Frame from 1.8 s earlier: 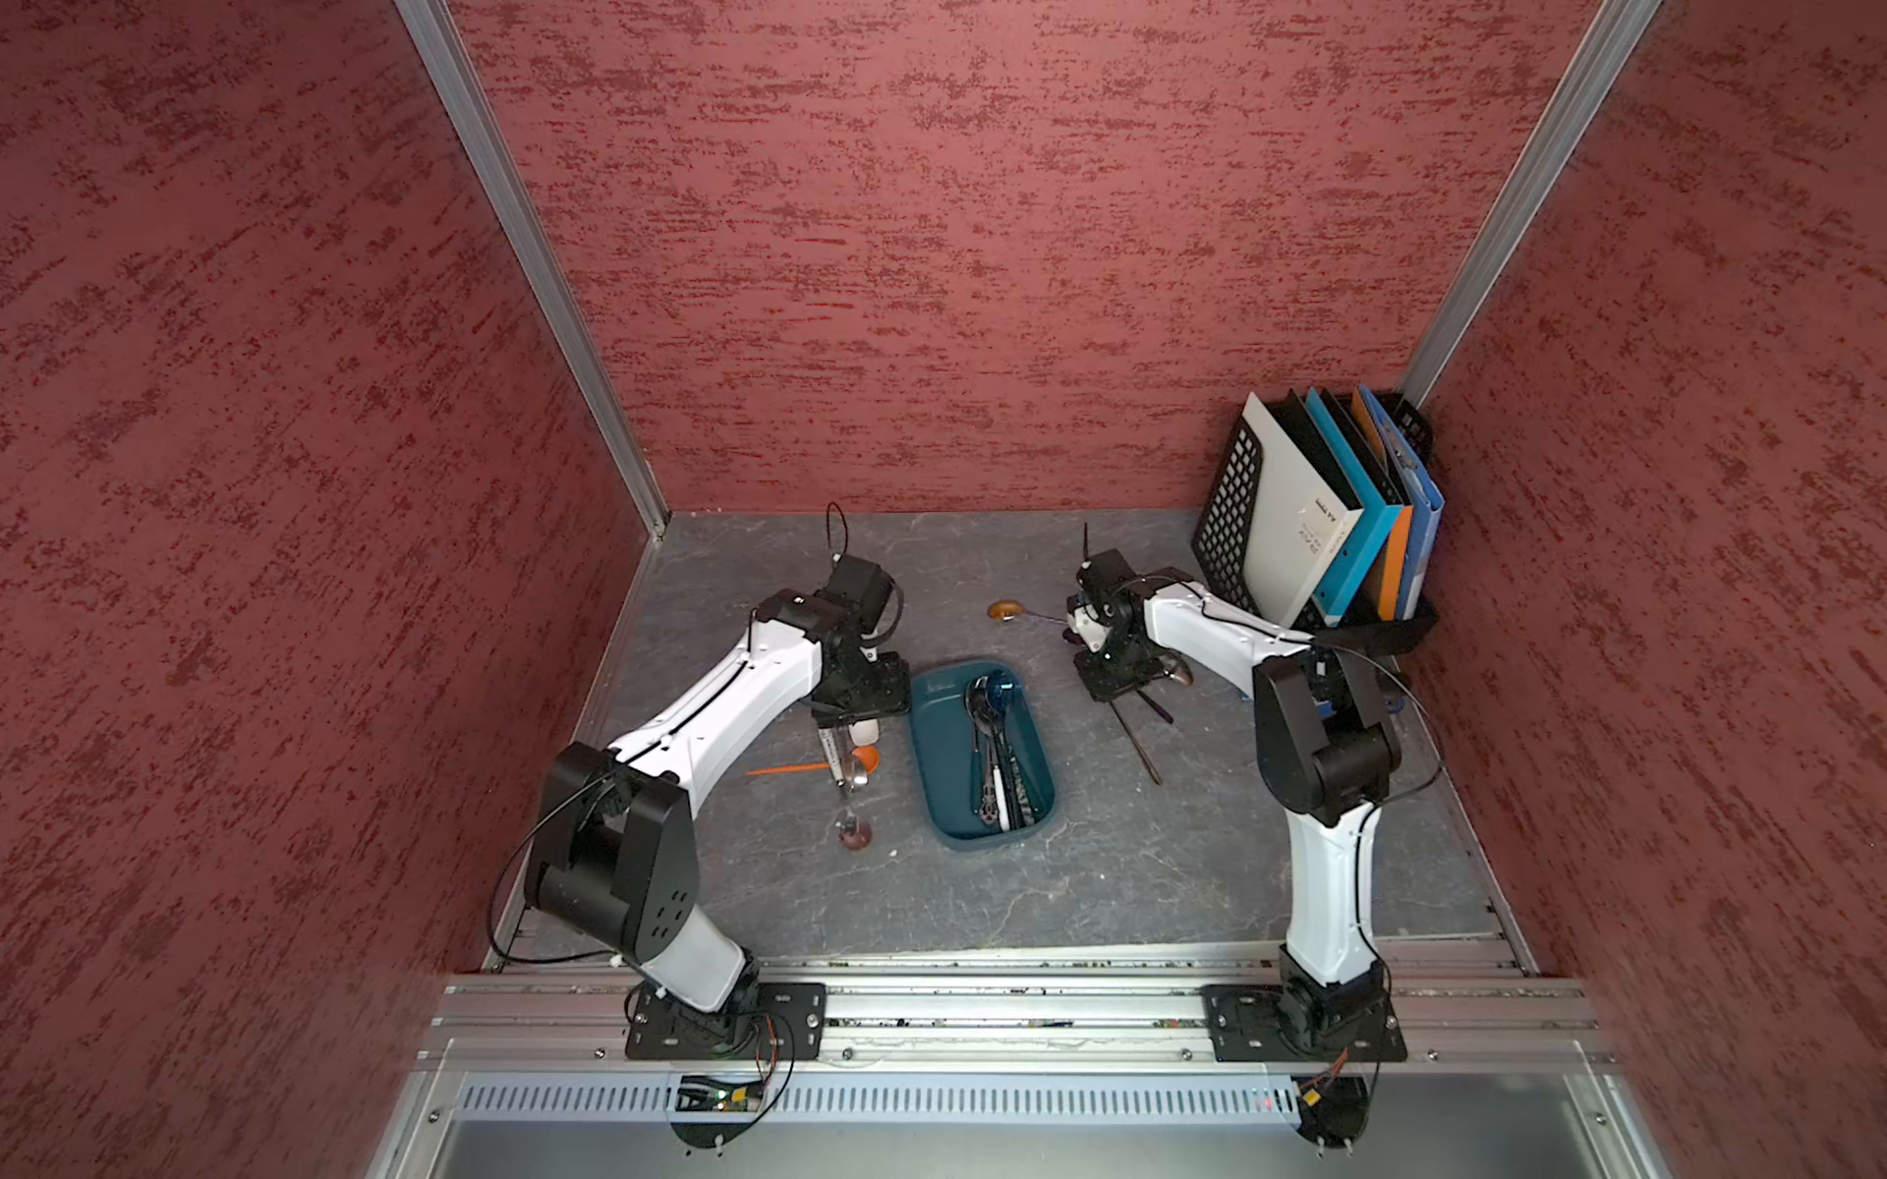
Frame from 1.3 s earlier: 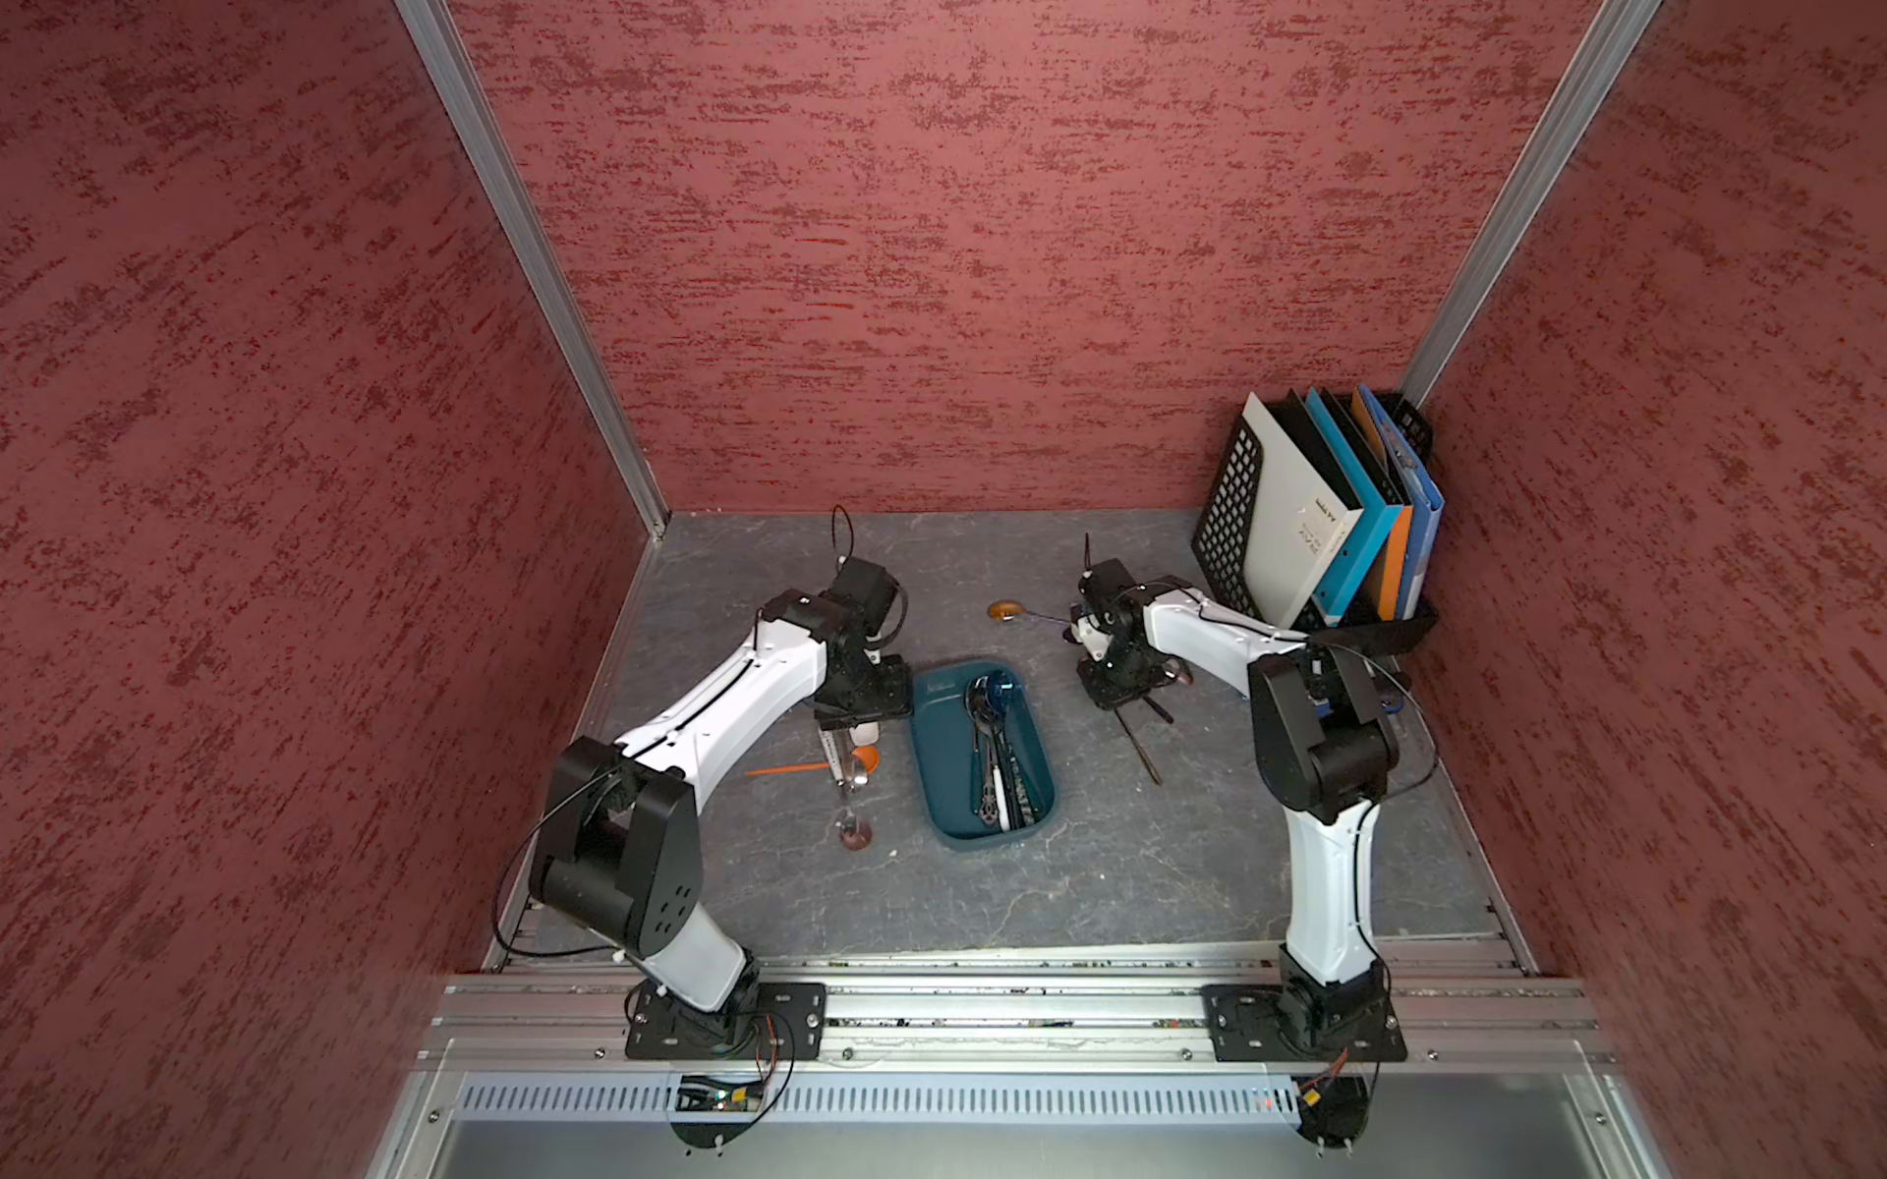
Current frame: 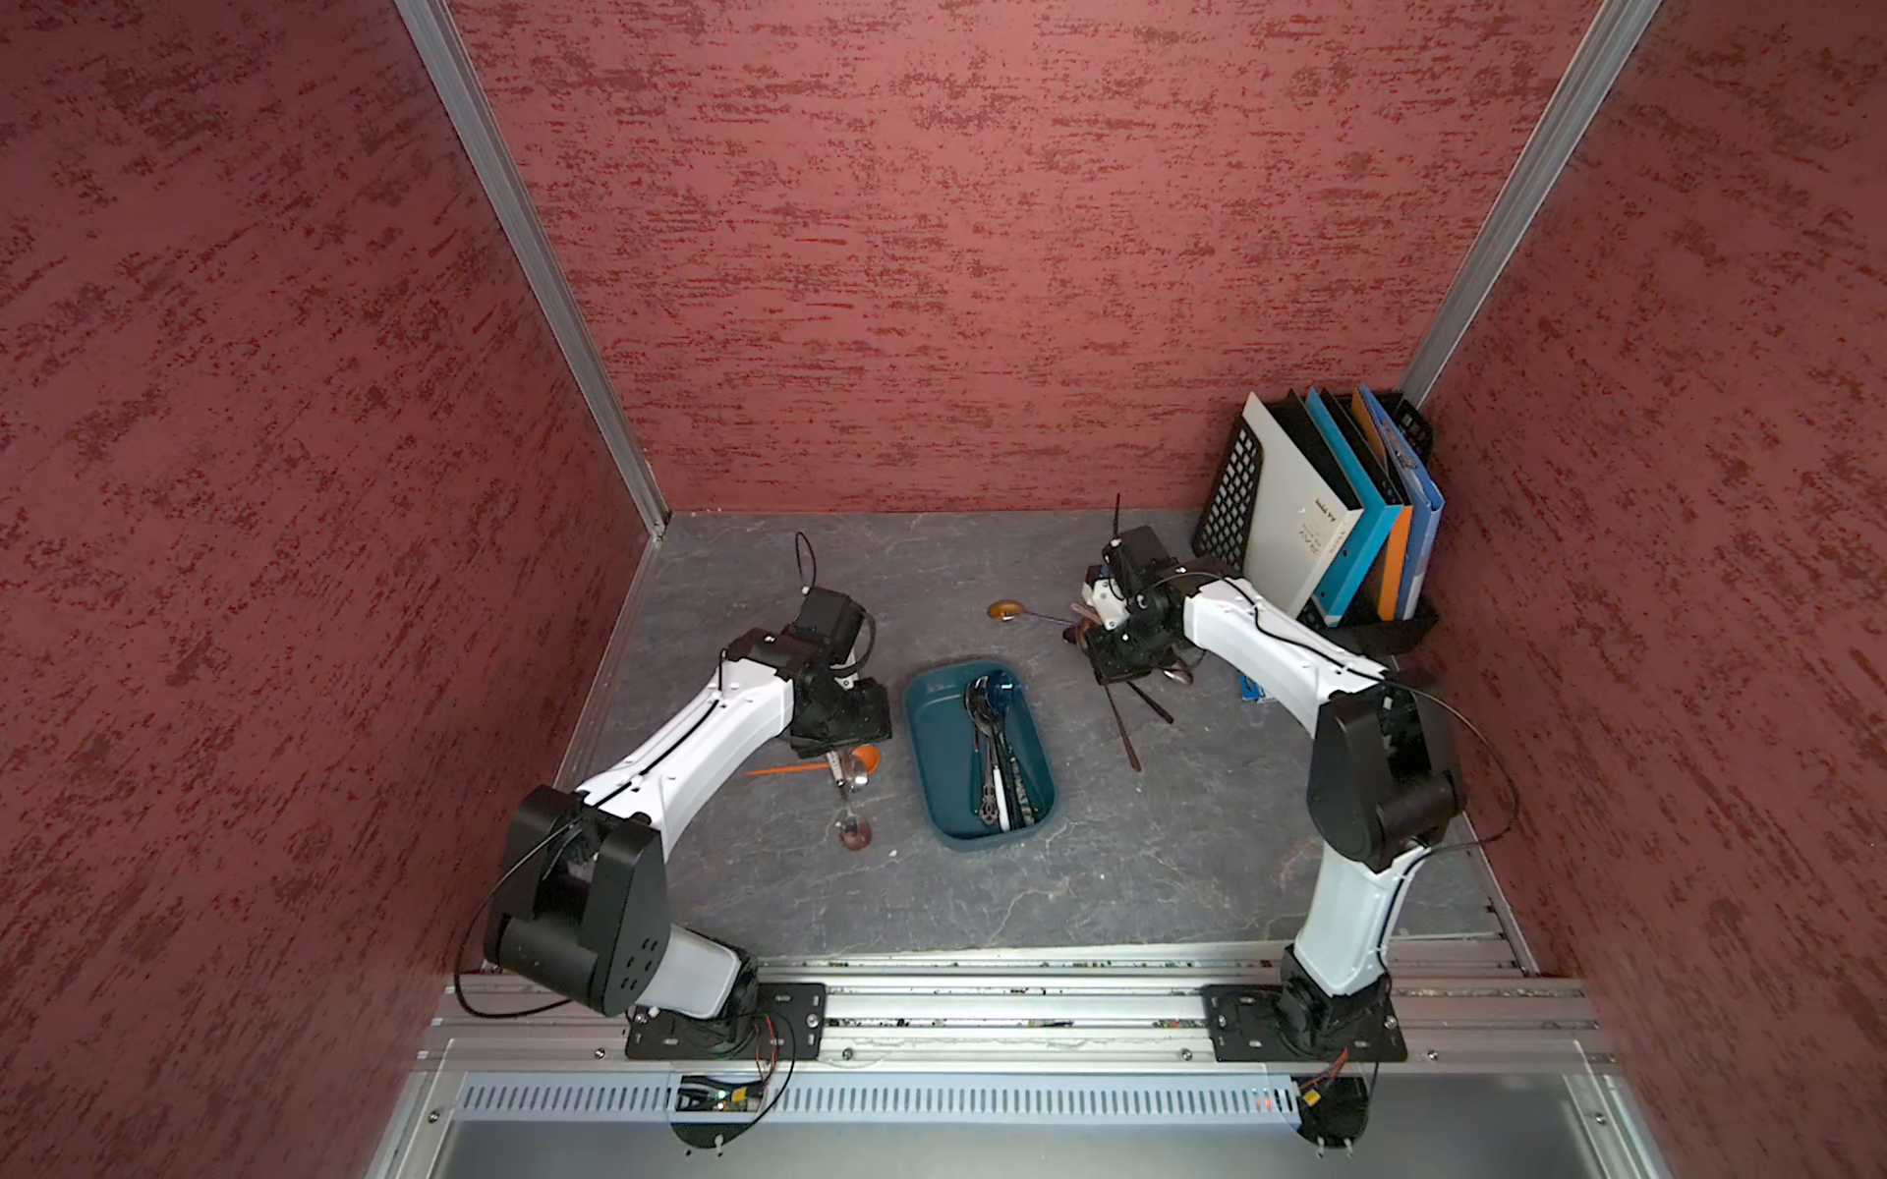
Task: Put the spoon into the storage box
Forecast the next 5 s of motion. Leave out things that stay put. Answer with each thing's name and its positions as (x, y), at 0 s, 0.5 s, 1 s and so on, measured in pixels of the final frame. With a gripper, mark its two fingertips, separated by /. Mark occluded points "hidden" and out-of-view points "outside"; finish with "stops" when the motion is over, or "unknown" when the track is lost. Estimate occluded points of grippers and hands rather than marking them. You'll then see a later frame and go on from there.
brown-handled metal spoon: (1112, 699) (1053, 702) (1023, 728) (1020, 746) stops
robot's right gripper: (1098, 675)/(1100, 674) (1043, 673)/(1044, 673) (1014, 702)/(1016, 702) (1007, 722)/(1009, 721) (1002, 732)/(1006, 731) (1003, 723)/(1020, 717) (1031, 675)/(1053, 665) (1079, 668)/(1104, 654) (1088, 663)/(1113, 649) (1090, 669)/(1105, 661) (1097, 664)/(1100, 663)

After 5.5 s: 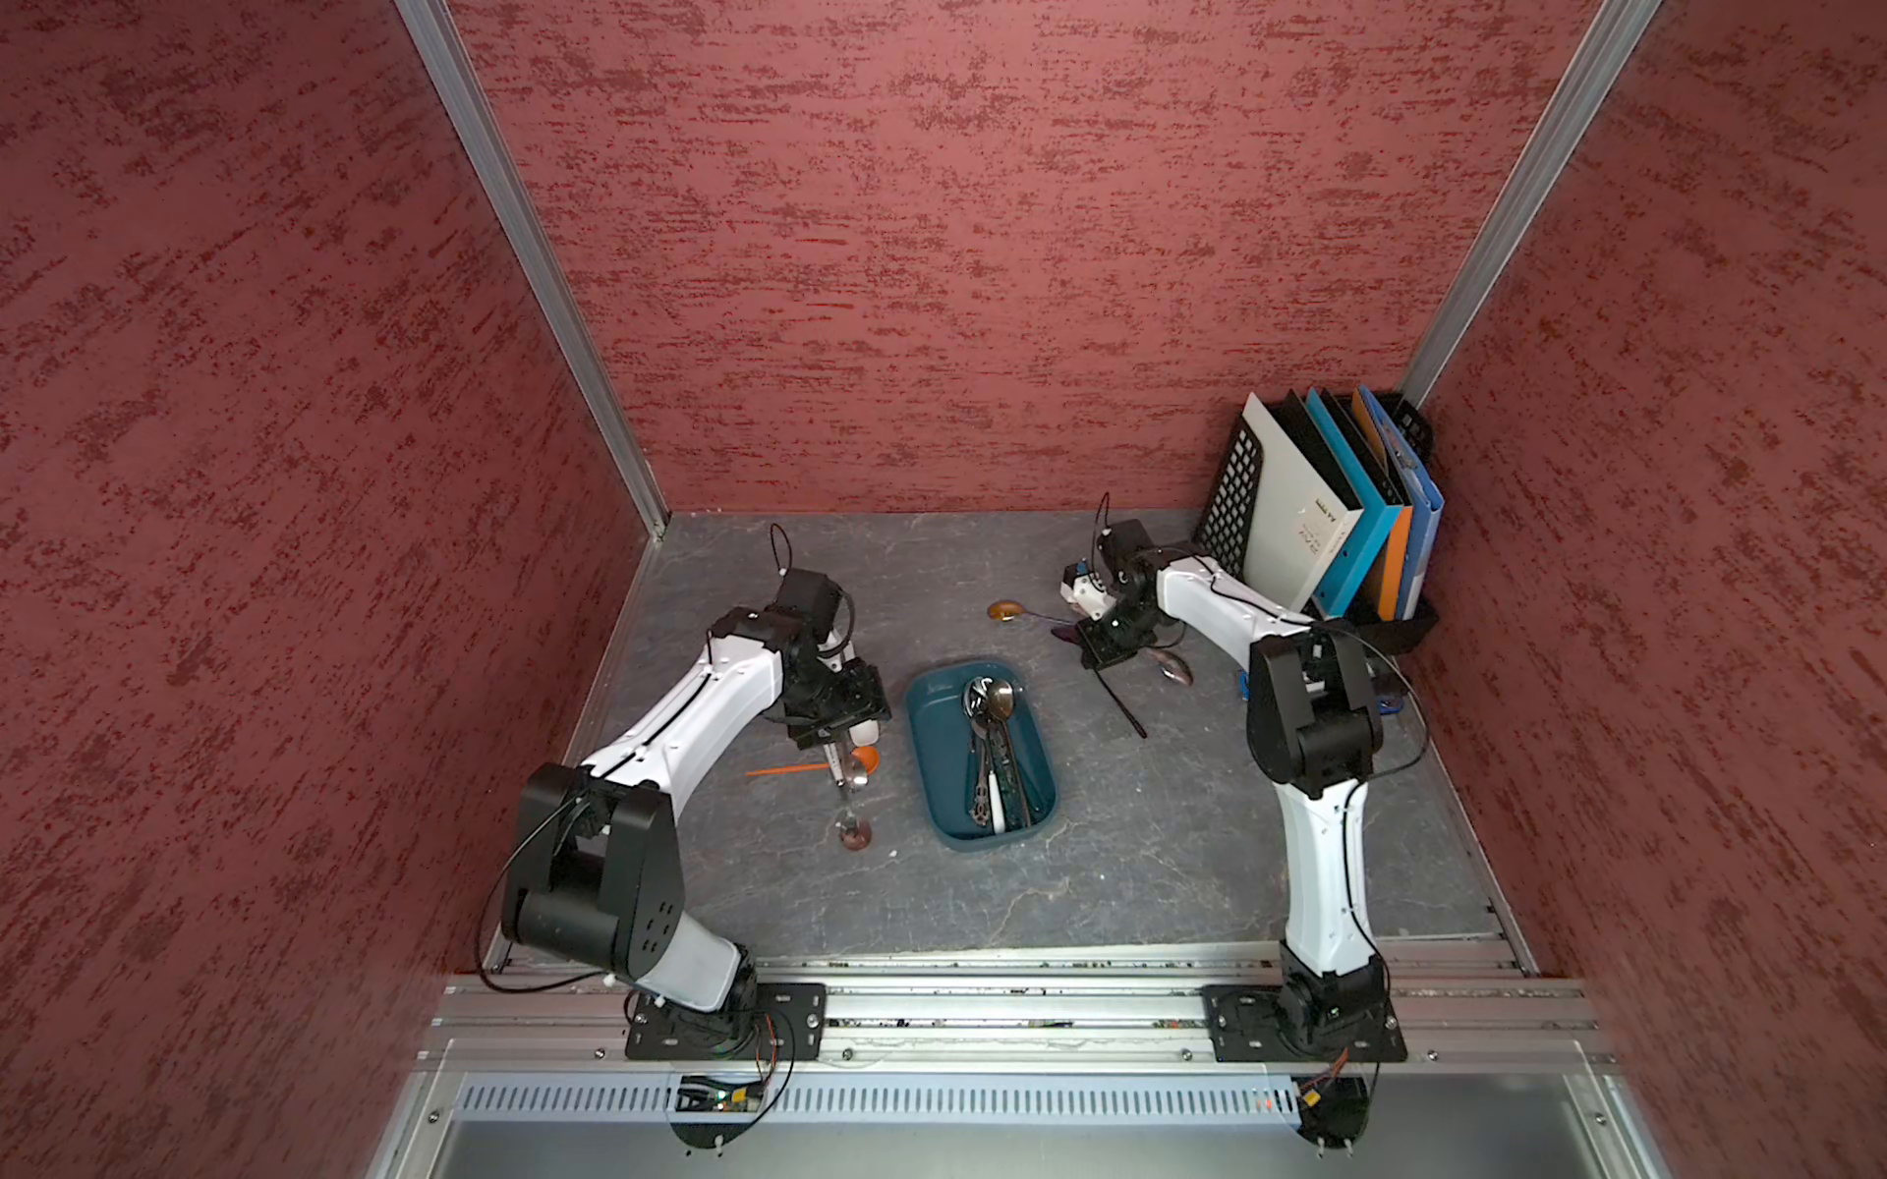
black spoon: (1103, 681) (1047, 675) (1026, 734) (1020, 746) stops
robot's right gripper: (1086, 663)/(1089, 662) (1030, 654)/(1032, 653) (1017, 700)/(1020, 700) (1003, 708)/(1006, 707) (1006, 719)/(1009, 719) (996, 721)/(1016, 717) (1011, 692)/(1036, 682) (1079, 611)/(1106, 602) (1105, 619)/(1131, 610) (1119, 633)/(1139, 627) (1127, 639)/(1133, 637)

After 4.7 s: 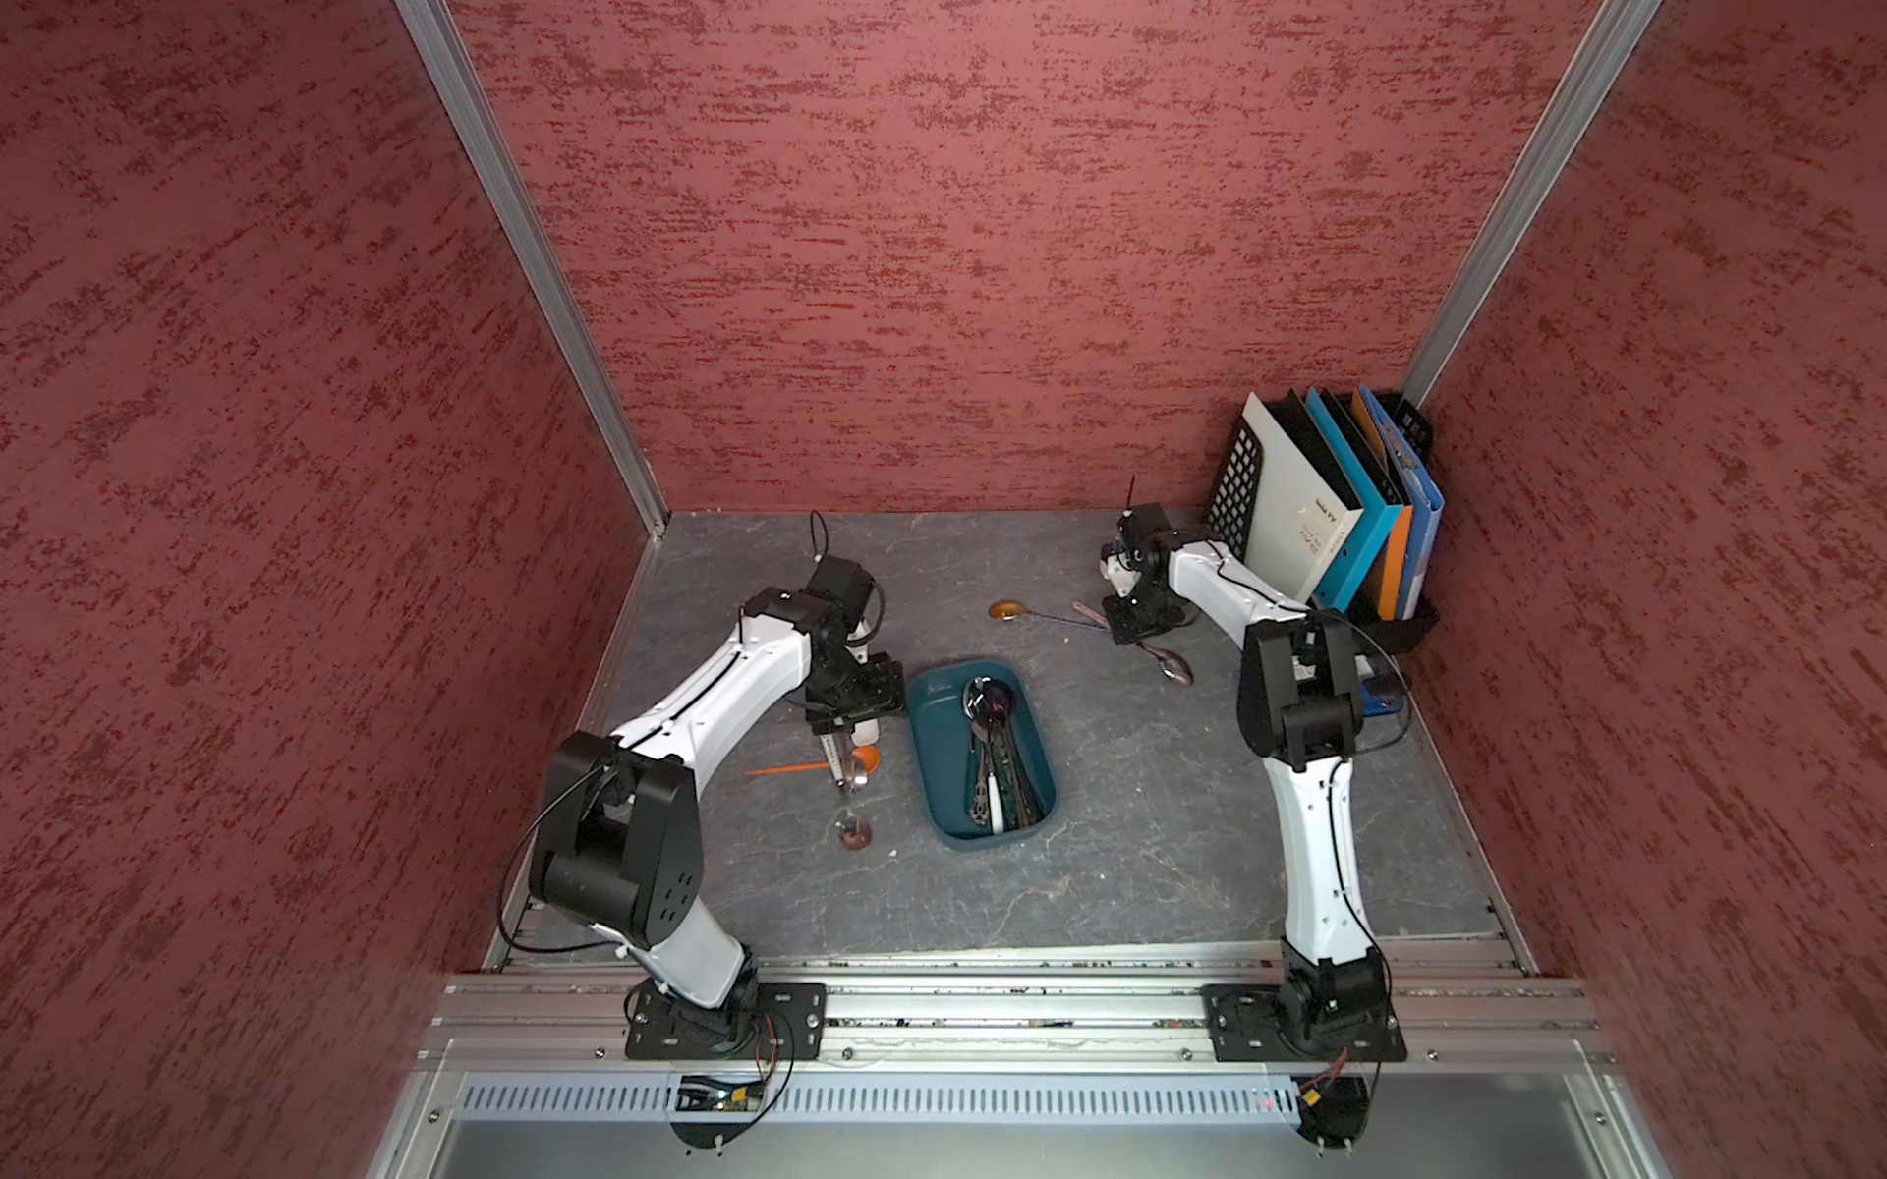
pink-handled silver spoon: (1135, 643) (1135, 648) (1129, 650) (1116, 662) (1079, 713) (1056, 743) (1050, 751) (1050, 760) (1050, 767) (1050, 769) (1047, 783)
robot's left gripper: (856, 726)/(906, 714) (856, 726)/(906, 714) (869, 715)/(920, 715) (922, 667)/(963, 703) (982, 677)/(996, 728) (990, 696)/(995, 747) (991, 728)/(991, 776) (994, 735)/(993, 783) (1000, 726)/(998, 775) (1012, 739)/(1012, 754) (1007, 764)/(1006, 771)
robot's right gripper: (1121, 639)/(1138, 634) (1128, 642)/(1134, 640) (1132, 647)/(1137, 645) (1108, 650)/(1114, 649) (1062, 711)/(1067, 710) (1037, 741)/(1042, 738) (1029, 751)/(1034, 748) (1027, 755)/(1031, 752) (1023, 764)/(1027, 761) (1021, 770)/(1026, 767) (1012, 784)/(1028, 773)

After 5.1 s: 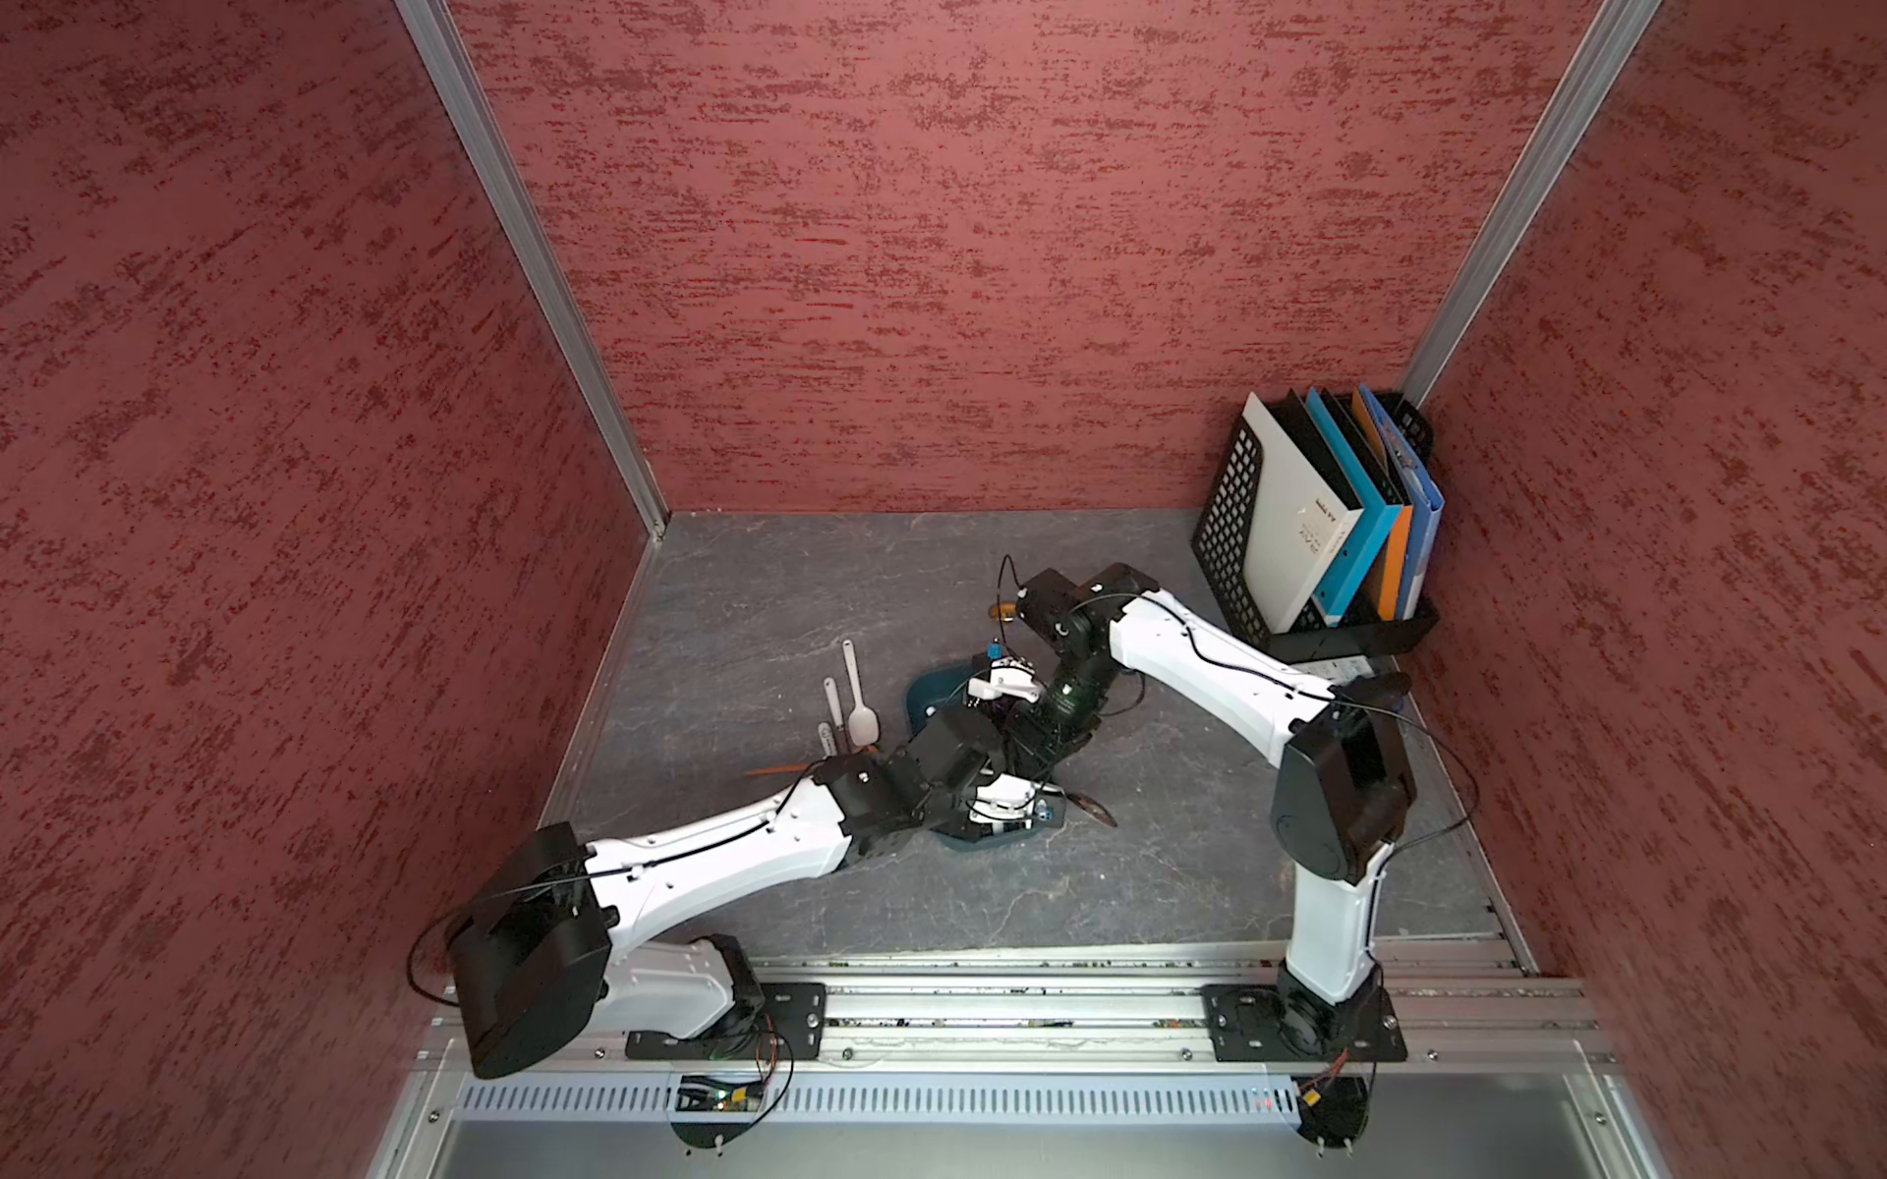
pink-handled silver spoon: (1047, 787) (1035, 784) (970, 772) (957, 744) (949, 752) (943, 755) stops
robot's left gripper: (1000, 772)/(999, 779) (980, 803)/(981, 809) (961, 762)/(966, 767) (960, 760)/(966, 761) (957, 790)/(963, 790) (931, 790)/(937, 790) (916, 790)/(922, 790) (915, 787)/(935, 787) (906, 745)/(944, 746) (827, 730)/(869, 726) (820, 743)/(861, 737)
robot's right gripper: (1009, 784)/(1029, 773) (1036, 699)/(1065, 696) (1076, 725)/(1107, 722) (1086, 727)/(1118, 723) (1090, 732)/(1120, 727) (1070, 755)/(1096, 747) (1072, 751)/(1101, 743) (1064, 706)/(1095, 695) (1063, 638)/(1094, 620) (1039, 621)/(1066, 599) (1037, 635)/(1064, 615)

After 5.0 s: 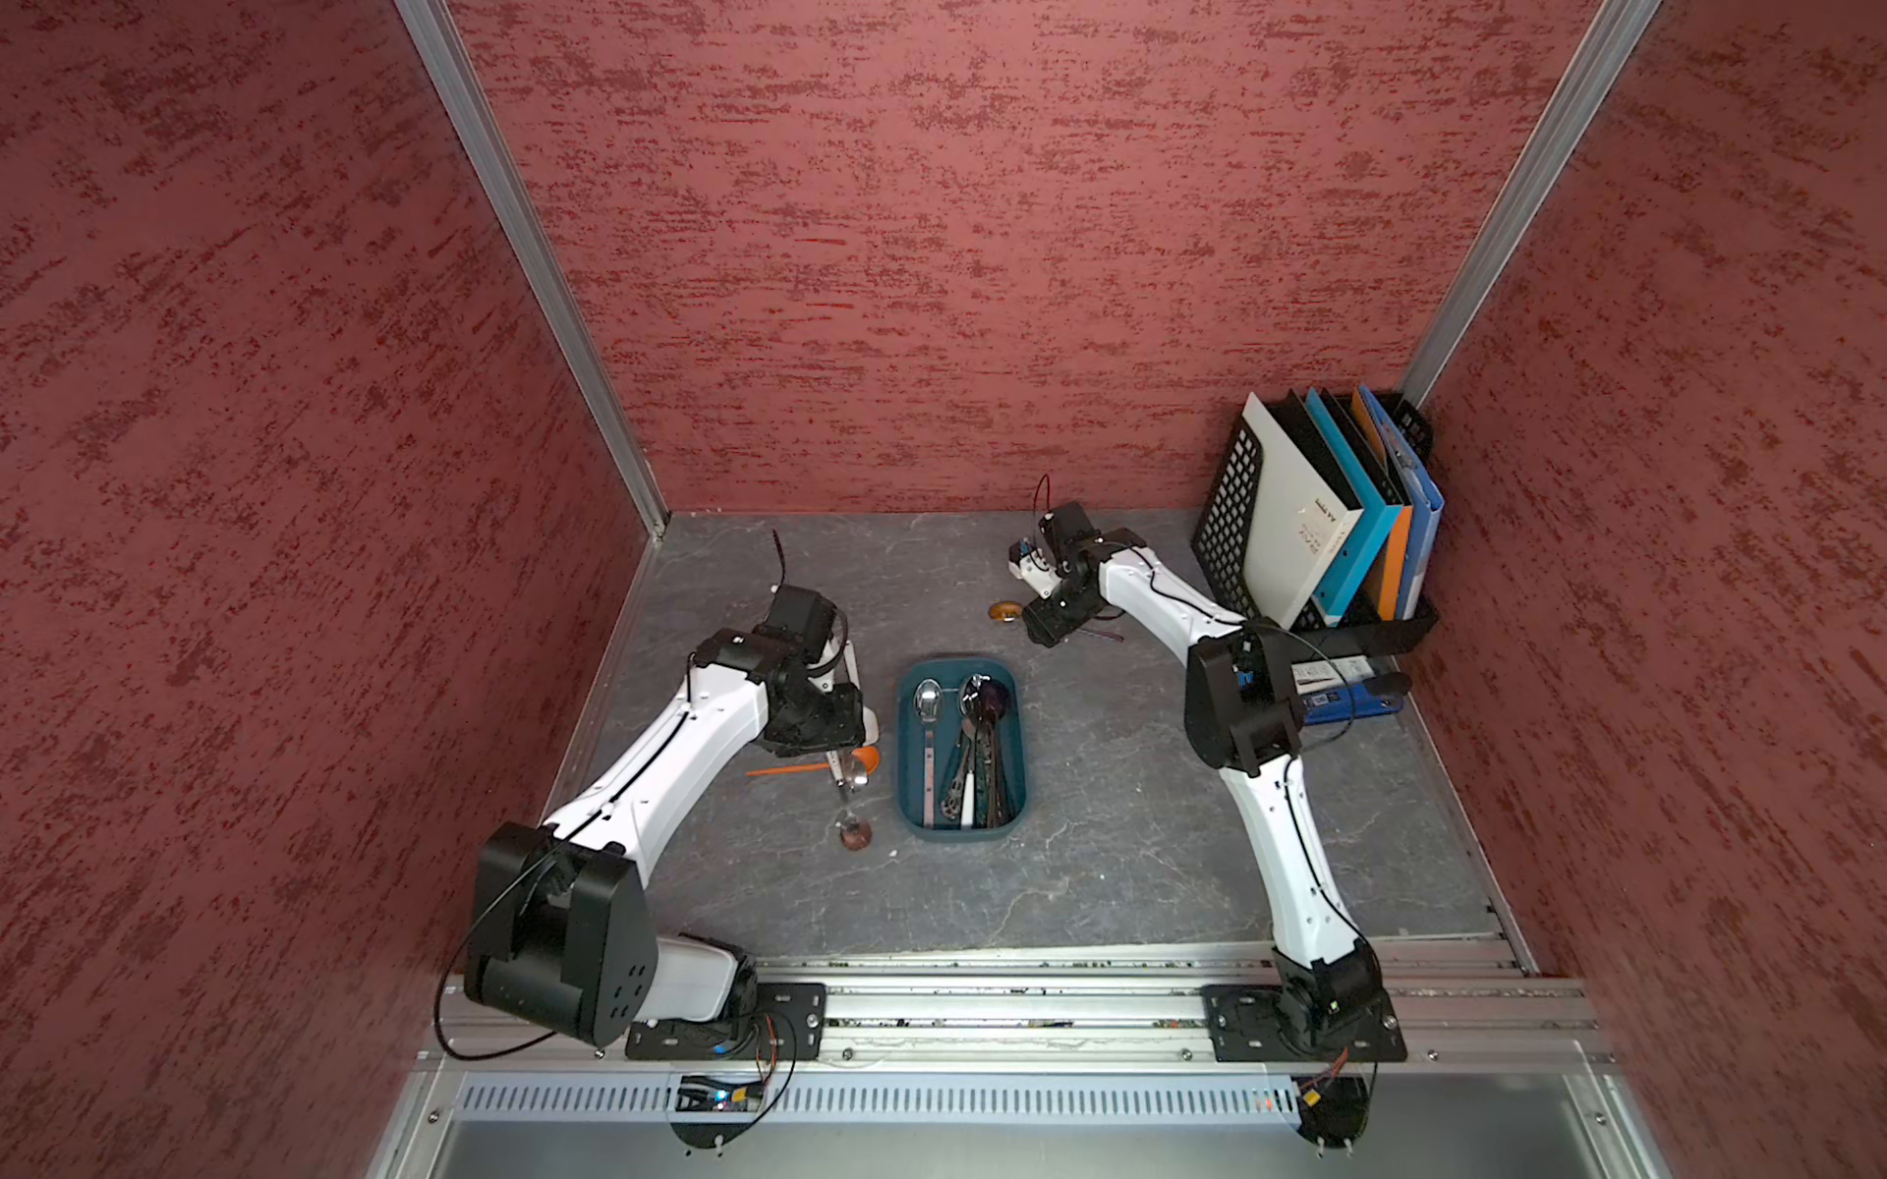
iridescent gold spoon: (1056, 622) (1056, 625) (1055, 632) (1051, 644) (1050, 648) (1050, 648) (1049, 650) (1048, 657) (1058, 668) (1081, 663) (1073, 697)
robot's left gripper: (821, 742)/(862, 737) (819, 746)/(861, 741) (821, 754)/(862, 749) (827, 760)/(868, 755) (827, 761)/(868, 757) (826, 762)/(868, 757) (827, 765)/(869, 760) (844, 767)/(884, 763) (883, 761)/(921, 758) (920, 734)/(954, 722) (938, 731)/(971, 716)
robot's right gripper: (1038, 635)/(1065, 615) (1030, 631)/(1055, 615) (1043, 638)/(1057, 630) (1038, 651)/(1054, 643) (1032, 656)/(1056, 640) (1024, 643)/(1048, 626) (1025, 646)/(1037, 638) (1035, 644)/(1036, 643) (1047, 654)/(1048, 653) (1072, 638)/(1073, 638) (1075, 664)/(1077, 664)

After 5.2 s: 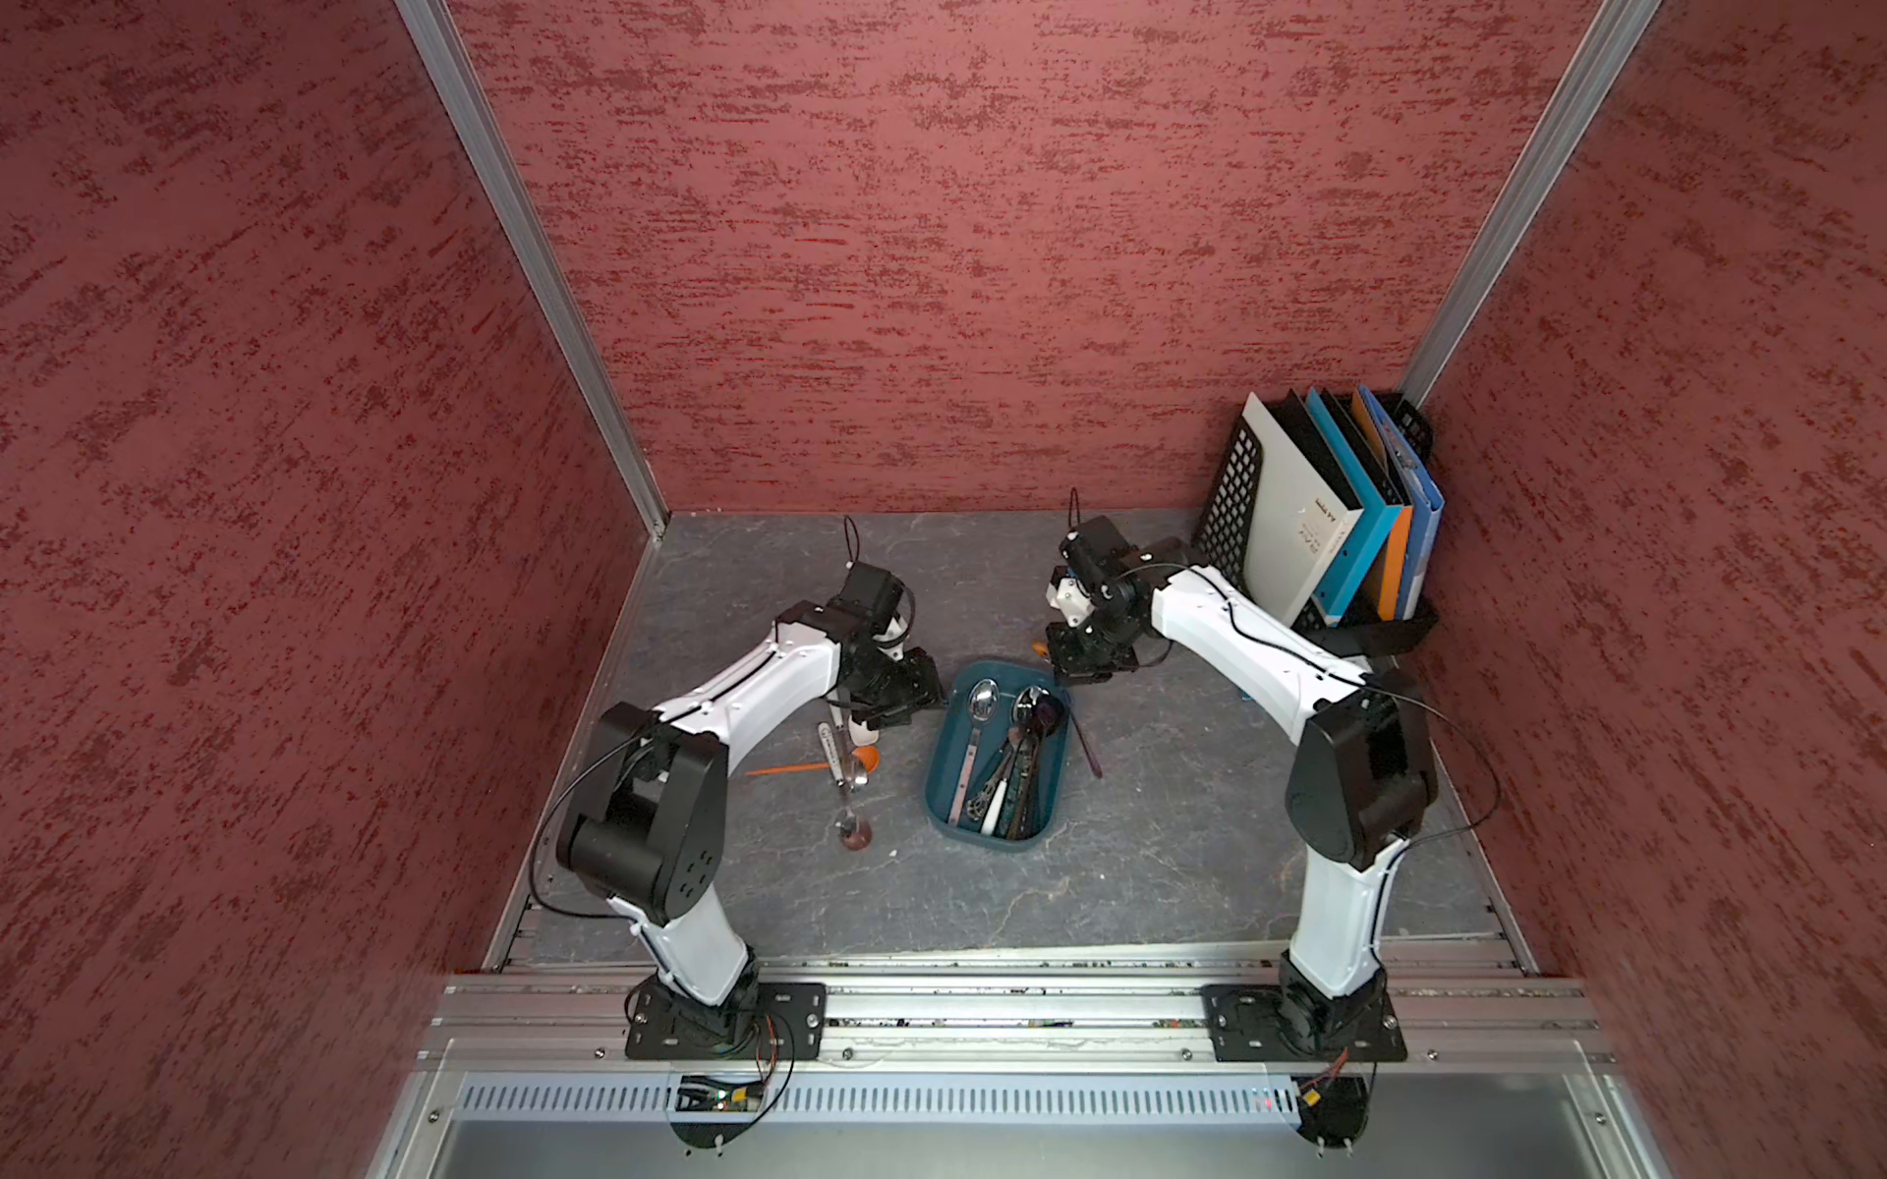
iridescent gold spoon: (1070, 710) (1029, 737) (1020, 752) stops
robot's left gripper: (912, 717)/(946, 704) (850, 727)/(888, 714) (831, 734)/(869, 722) (819, 743)/(859, 732) (813, 741)/(854, 730) (831, 692)/(870, 681) (846, 676)/(881, 665) (850, 681)/(879, 672) (850, 682)/(873, 676) (857, 681)/(863, 679) (872, 677)/(877, 676)
robot's right gripper: (1057, 683)/(1058, 683) (1000, 711)/(1002, 711) (1003, 723)/(1004, 723) (1008, 731)/(1011, 731) (1002, 731)/(1020, 731) (1009, 693)/(1033, 689) (1051, 714)/(1074, 711) (1069, 711)/(1092, 708) (1067, 709)/(1089, 707) stops

